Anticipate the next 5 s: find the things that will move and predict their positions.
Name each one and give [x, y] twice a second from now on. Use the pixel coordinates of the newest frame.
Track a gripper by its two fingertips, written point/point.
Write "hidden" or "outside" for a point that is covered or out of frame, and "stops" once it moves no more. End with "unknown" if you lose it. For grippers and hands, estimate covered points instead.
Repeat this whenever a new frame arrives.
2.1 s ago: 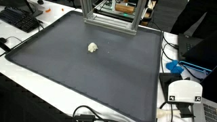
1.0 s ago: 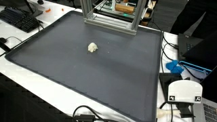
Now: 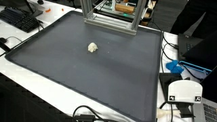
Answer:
wooden roller with handle: [125, 6] [125, 6] [125, 6] [125, 6] [125, 6] [125, 6] [125, 6] [125, 6] [125, 6] [125, 1] [120, 9]

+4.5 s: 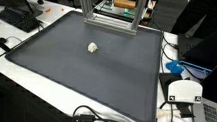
wooden roller with handle: [125, 1] [119, 10] [115, 17] [114, 19] [101, 25] [98, 32] [96, 36] [94, 39] [92, 42] stops
gripper: outside outside outside outside [98, 2]/[107, 5] [93, 12]/[102, 15] [91, 18]/[99, 21] [89, 21]/[97, 24] [86, 25]/[94, 28] [86, 24]/[94, 27] [87, 23]/[94, 26]

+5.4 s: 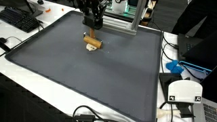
wooden roller with handle: [93, 39] [94, 38] [95, 38] [93, 39] [89, 40] [87, 41] [88, 41] [91, 41] [97, 40] [100, 40] [98, 40]
gripper: [88, 22]/[95, 25] [90, 21]/[97, 24] [90, 21]/[97, 25] [90, 21]/[94, 26] [87, 22]/[90, 27] [86, 22]/[87, 27] [87, 22]/[88, 27] [89, 22]/[91, 27] [94, 21]/[96, 26] [97, 22]/[99, 27] [96, 22]/[98, 27]

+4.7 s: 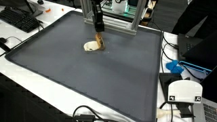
wooden roller with handle: [100, 40] [97, 41] [93, 41] [88, 42] [85, 42] [85, 43] [86, 42] [91, 42] [96, 41] [99, 40] [96, 41]
gripper: [96, 22]/[98, 27] [95, 22]/[97, 27] [91, 22]/[92, 27] [86, 23]/[87, 28] [84, 23]/[85, 28] [84, 24]/[84, 29] [85, 24]/[86, 29] [88, 23]/[90, 28] [94, 22]/[96, 27] [96, 22]/[99, 27] [93, 22]/[96, 27]

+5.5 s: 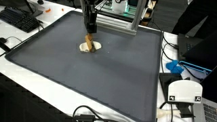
wooden roller with handle: [90, 42] [87, 43] [84, 44] [89, 42] [94, 41] [100, 39] [98, 34] [97, 28] [99, 18] [106, 10] [115, 4]
gripper: [88, 23]/[90, 28] [82, 25]/[84, 30] [83, 25]/[84, 30] [86, 24]/[88, 29] [92, 22]/[95, 27] [96, 22]/[100, 26] [95, 18]/[99, 23] [92, 6]/[97, 10] outside outside outside

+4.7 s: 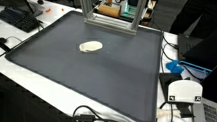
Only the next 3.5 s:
wooden roller with handle: [110, 7] [119, 3] [125, 2] [126, 2] [126, 5] stops

